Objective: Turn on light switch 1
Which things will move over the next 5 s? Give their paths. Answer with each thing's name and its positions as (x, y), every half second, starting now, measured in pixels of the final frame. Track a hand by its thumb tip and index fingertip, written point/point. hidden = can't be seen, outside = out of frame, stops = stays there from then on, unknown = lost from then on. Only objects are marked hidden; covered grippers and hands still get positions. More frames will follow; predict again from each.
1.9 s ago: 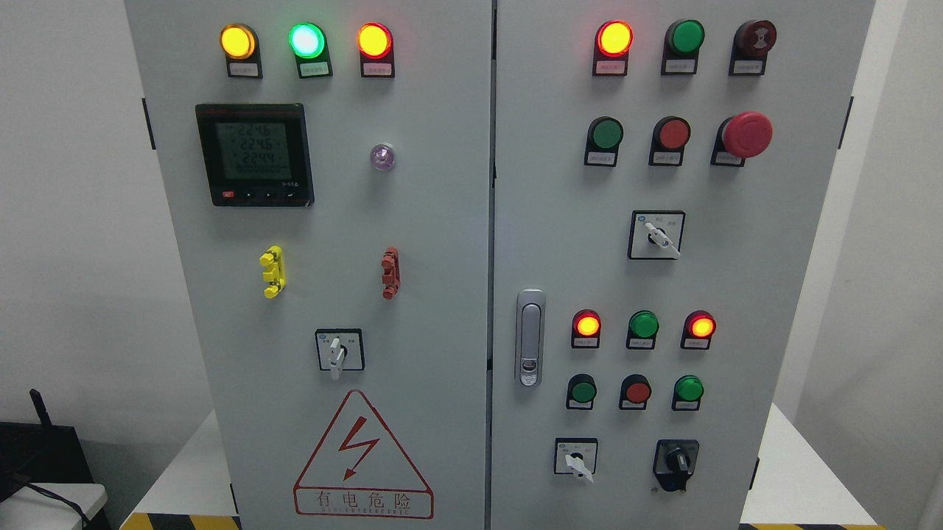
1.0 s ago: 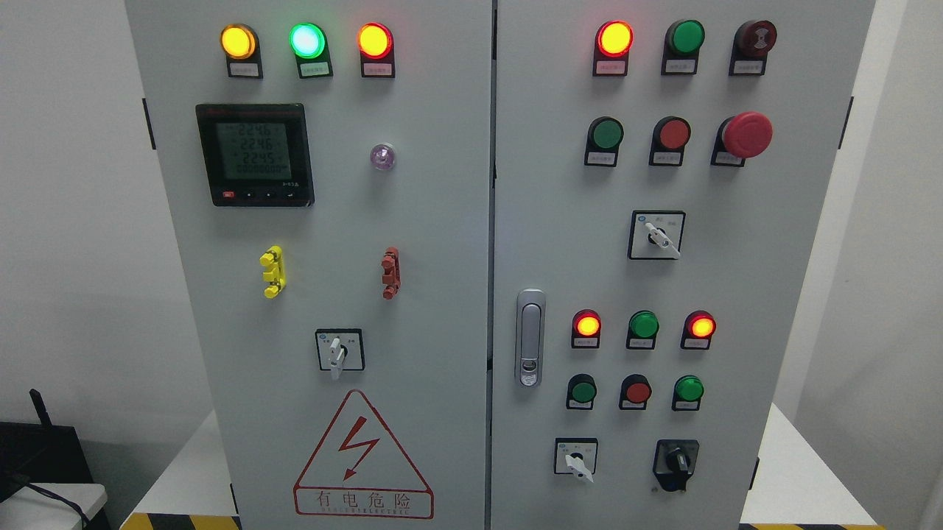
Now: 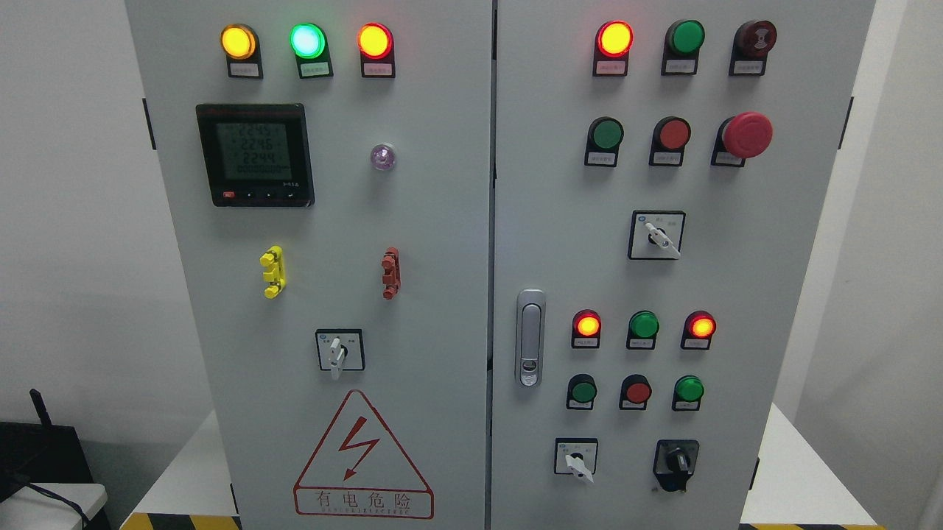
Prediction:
grey robot hand: outside outside outside outside outside (150, 478)/(170, 465) (239, 435)/(230, 428) (297, 415)/(272, 417) (313, 397)/(288, 405) (329, 378)/(303, 392) (341, 365)/(314, 384)

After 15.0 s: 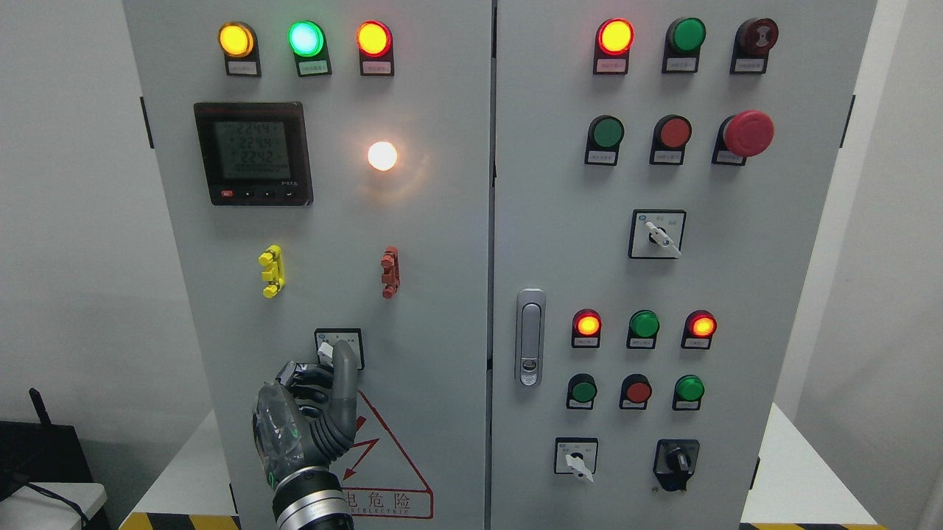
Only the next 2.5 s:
grey robot hand: (342, 344)/(329, 374) (337, 365)/(326, 393) (310, 480)/(306, 480) outside outside outside

